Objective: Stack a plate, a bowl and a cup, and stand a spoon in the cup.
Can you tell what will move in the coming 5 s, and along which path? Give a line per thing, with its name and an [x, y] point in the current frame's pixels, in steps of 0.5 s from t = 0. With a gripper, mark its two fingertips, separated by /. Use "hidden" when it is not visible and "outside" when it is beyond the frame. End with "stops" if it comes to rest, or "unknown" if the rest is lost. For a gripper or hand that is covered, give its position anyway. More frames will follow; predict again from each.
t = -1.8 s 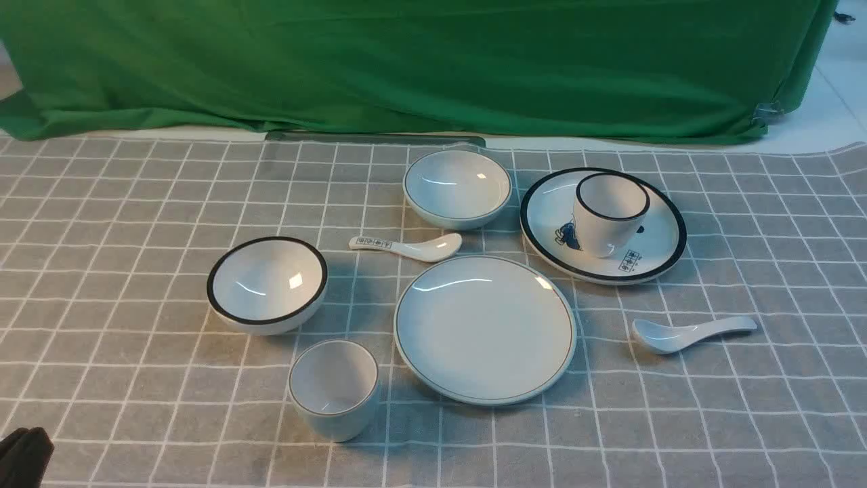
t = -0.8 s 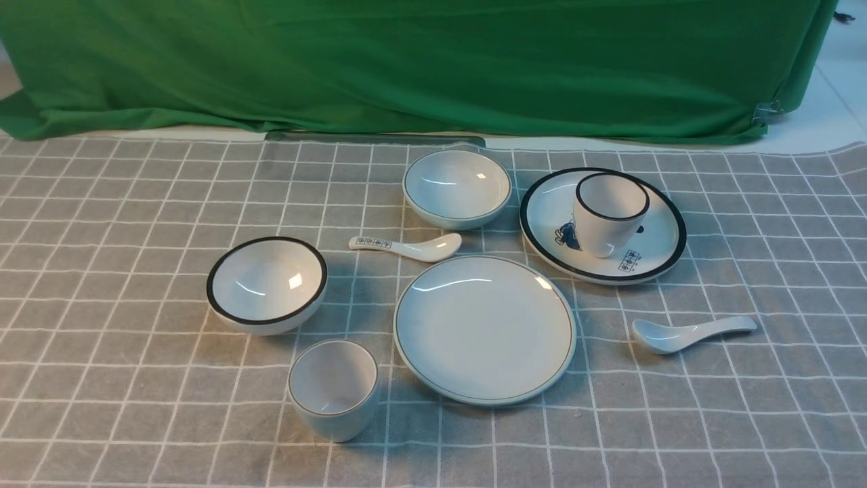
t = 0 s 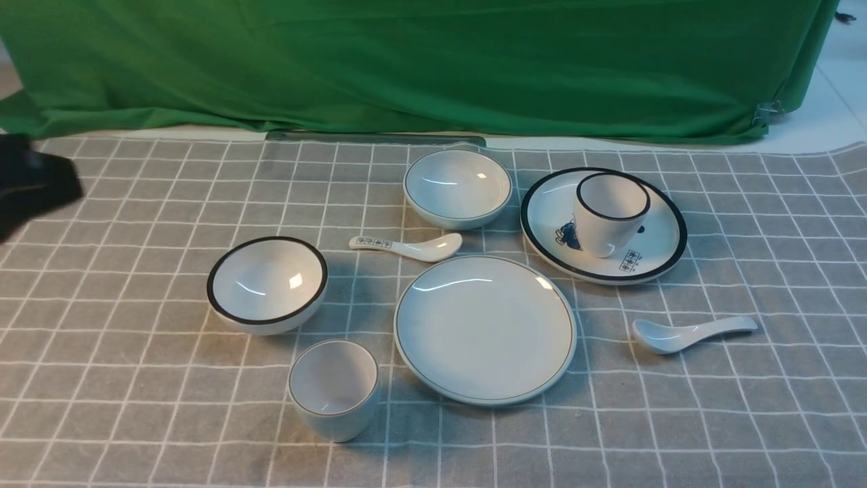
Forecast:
white bowl with thin rim: [458, 188] [458, 188] [458, 188] [458, 188] [455, 187] [440, 168] [443, 152] [486, 302] [486, 311] stops
robot's left gripper: [60, 181]/[63, 181] [283, 135]/[283, 135] [377, 111]/[383, 111] [389, 163]/[433, 166] [399, 192]/[426, 194] [384, 148]/[386, 148] [391, 163]/[393, 163] [437, 287]/[439, 287] [424, 296]/[445, 299] [273, 326]/[274, 326] [267, 371]/[322, 374]

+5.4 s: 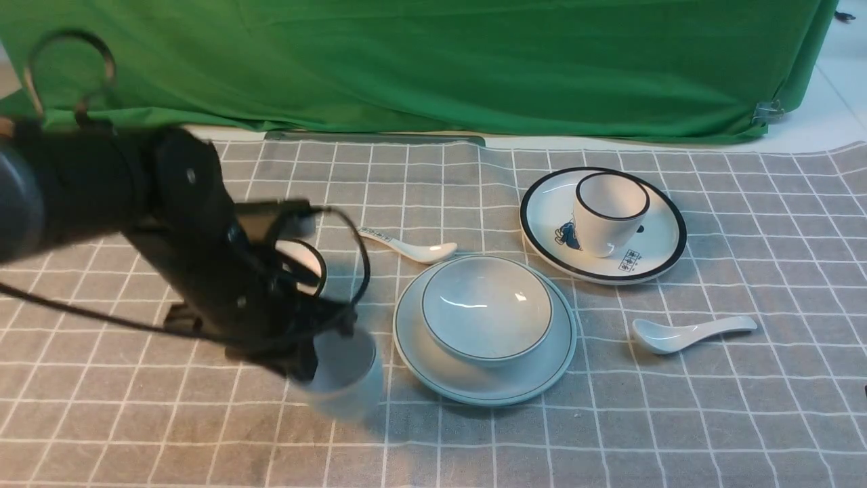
white cup with thin rim: [337, 371] [465, 263] [474, 291] [481, 296] stops
plain white spoon: [691, 333] [691, 333] [691, 333] [691, 333] [691, 333] [691, 333] [691, 333] [692, 335] [713, 362] [623, 301] [533, 240]
robot's left gripper: [300, 378]/[305, 378] [424, 260]/[428, 260] [442, 284]/[445, 284] [442, 282]/[473, 288] [433, 168]/[445, 171] [326, 298]/[327, 298] [286, 334]/[287, 334] [286, 333]/[287, 334] [289, 320]/[290, 321] [283, 315]/[284, 315] [178, 287]/[179, 287]
robot's right gripper: outside outside outside outside outside [772, 303]/[810, 308] [708, 281]/[766, 304] [699, 295]/[753, 326] [715, 303]/[731, 311] [696, 158]/[714, 163] [453, 18]/[473, 15]

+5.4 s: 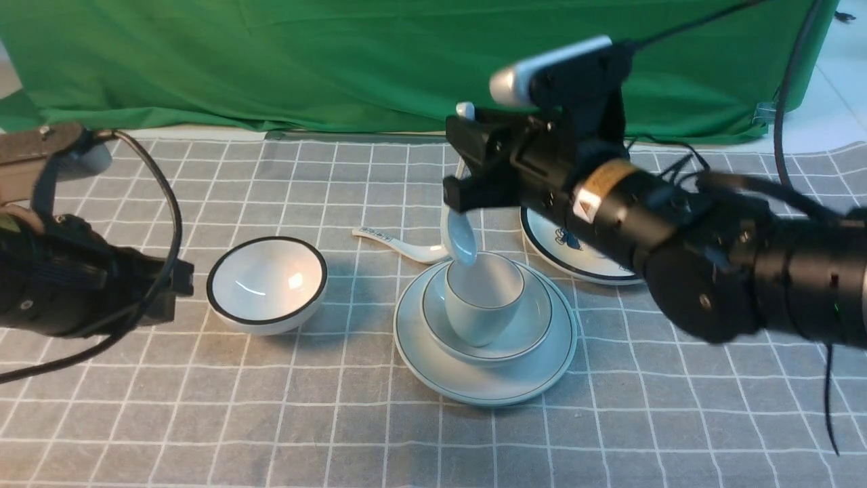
plain white spoon: [461, 191] [472, 229] [477, 253] stops
robot's left gripper: [161, 302]/[162, 302] [160, 292]/[161, 292] [160, 292]/[161, 292] [169, 275]/[170, 275] [76, 245]/[77, 245] [28, 255]/[29, 254] [24, 256]/[26, 256] outside [6, 445]/[9, 445] stops
robot's right gripper: [454, 94]/[473, 87] [465, 143]/[484, 134] [452, 153]/[497, 131] [695, 122]/[699, 120] outside outside outside outside outside outside outside

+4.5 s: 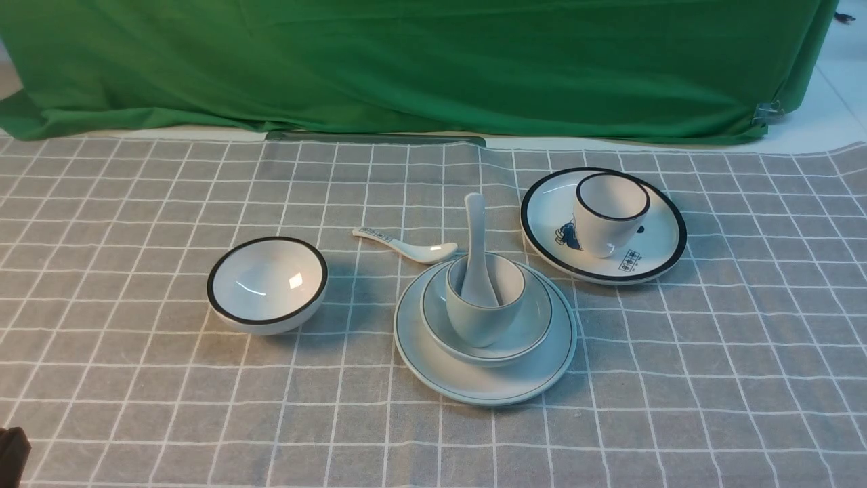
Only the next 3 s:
robot's left gripper: [5, 445]/[8, 445] [4, 444]/[7, 444] [4, 445]/[7, 446] [4, 445]/[7, 446] [3, 446]/[6, 446] [15, 445]/[18, 445] [38, 446]/[41, 447]

